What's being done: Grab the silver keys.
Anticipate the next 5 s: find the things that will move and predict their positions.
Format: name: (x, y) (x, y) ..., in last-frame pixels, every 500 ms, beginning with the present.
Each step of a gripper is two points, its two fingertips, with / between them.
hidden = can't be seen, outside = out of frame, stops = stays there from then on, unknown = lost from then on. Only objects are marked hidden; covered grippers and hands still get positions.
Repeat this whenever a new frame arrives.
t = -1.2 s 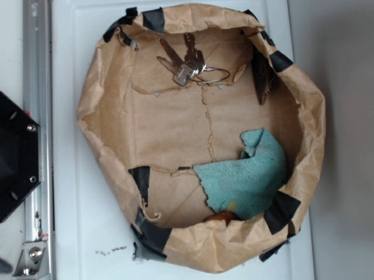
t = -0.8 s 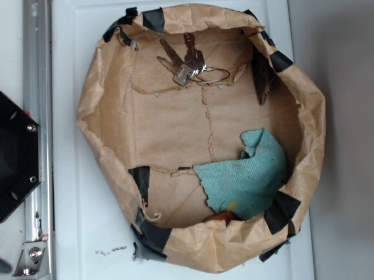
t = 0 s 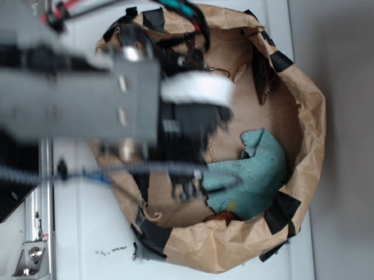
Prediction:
silver keys on a ring: (189, 63) (189, 63) (189, 63) (189, 63) hidden hidden (189, 63) (189, 63) (190, 64) (192, 79) (196, 103)
black robot gripper: (173, 63)/(188, 174) (176, 52)/(191, 154) (182, 48)/(195, 142) (193, 53)/(200, 141) (196, 45)/(200, 130) (195, 34)/(197, 117) (201, 48)/(203, 124) (205, 64)/(207, 120) (206, 78)/(208, 102) (208, 89)/(209, 101) (209, 99)/(210, 111)

